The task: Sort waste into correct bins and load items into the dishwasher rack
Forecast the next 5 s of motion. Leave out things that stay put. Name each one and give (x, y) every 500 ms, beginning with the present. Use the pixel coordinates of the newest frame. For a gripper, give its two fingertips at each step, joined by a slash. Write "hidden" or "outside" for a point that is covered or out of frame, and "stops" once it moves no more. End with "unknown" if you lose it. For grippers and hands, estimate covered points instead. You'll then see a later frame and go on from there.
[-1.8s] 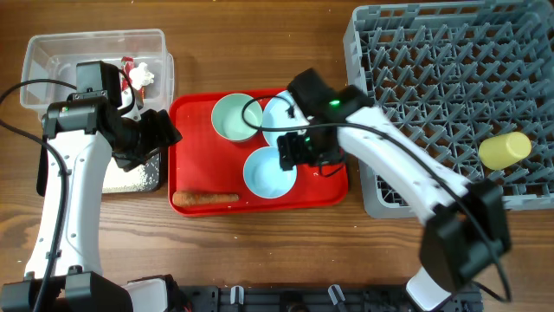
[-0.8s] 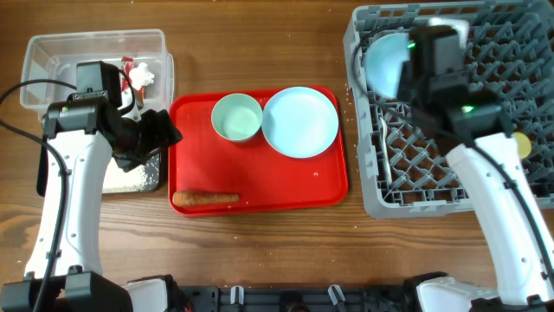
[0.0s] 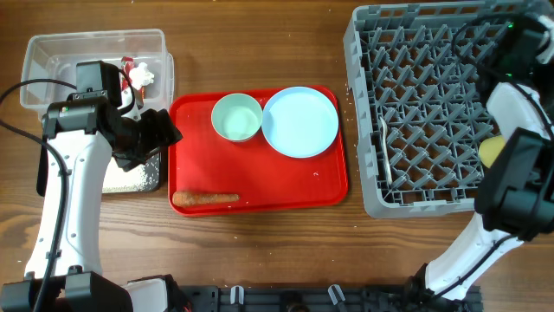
pale green bowl: (236, 117) (236, 117) (236, 117) (236, 117) (236, 117) (236, 127) (292, 90) (346, 74) (397, 67) (449, 60) (425, 58)
robot's left gripper: (150, 154)/(180, 137) (151, 154)/(180, 137) (150, 154)/(181, 136) (137, 157)/(173, 137) stops
robot's right gripper: outside (473, 73)/(515, 73) (326, 64)/(361, 53) (251, 118)/(268, 117) (257, 122)/(264, 122) (260, 127)/(260, 127) (306, 97)/(306, 97) (517, 20)/(518, 20) (491, 57)/(491, 57) (432, 69)/(457, 61) (397, 63)/(426, 56)

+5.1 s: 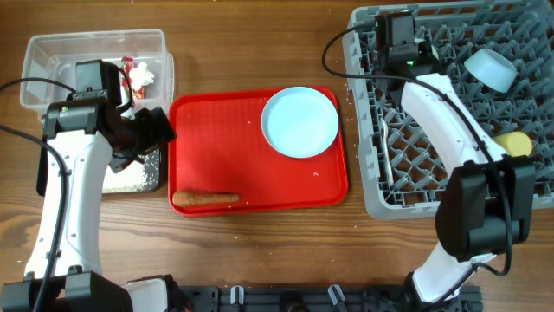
light blue plate: (299, 122) (299, 122) (299, 122) (297, 126) (291, 137) (342, 86) (441, 58) hidden hidden hidden hidden
robot's right gripper: (393, 63)/(423, 56) (320, 92)/(348, 85) (312, 139)/(338, 147) (316, 144)/(333, 150) (325, 152)/(326, 152) (357, 100)/(358, 100) (529, 55)/(529, 55) (529, 62)/(529, 62) (550, 66)/(550, 66) (489, 76)/(496, 74) (402, 103)/(440, 93)

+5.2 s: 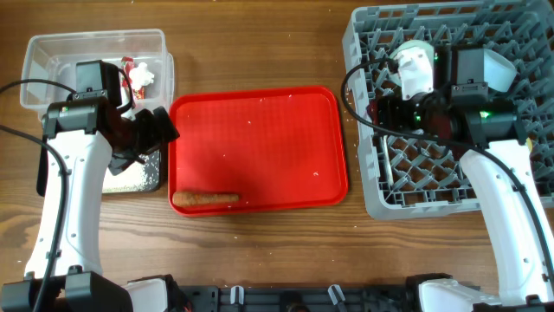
orange carrot: (205, 198) (205, 198) (205, 198) (206, 195) (168, 174) (110, 156) (107, 162) stops
robot's left gripper: (136, 157)/(175, 135) (189, 184)/(219, 149) (190, 211)/(208, 175) (195, 201)/(201, 187) (183, 161)/(188, 154) (94, 168)/(96, 160) (94, 165)/(100, 144) (150, 180)/(192, 161) (137, 190)/(184, 181) stops
robot's right gripper: (367, 111)/(402, 99) (357, 120)/(397, 106) (357, 121)/(397, 107) (357, 121)/(397, 107) (357, 121)/(397, 108) (357, 120)/(397, 107) (357, 116)/(397, 103) (372, 125)/(413, 131) (400, 180)/(449, 177) (399, 183)/(449, 180) (401, 159)/(453, 151)

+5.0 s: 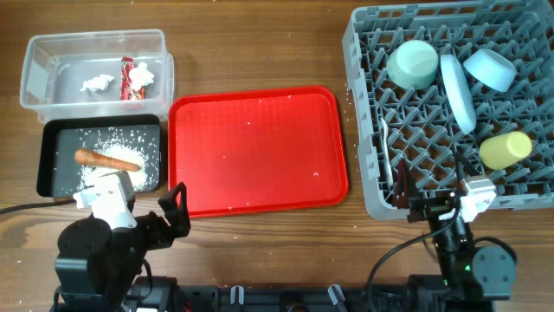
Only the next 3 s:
robot's left gripper: (136, 193)/(183, 185) (136, 193)/(183, 185) (136, 193)/(183, 185) (137, 197)/(183, 189) (147, 162)/(190, 161) (150, 164)/(194, 165) (150, 164)/(194, 165)
robot's right gripper: (402, 160)/(454, 153) (393, 161)/(439, 159) stops

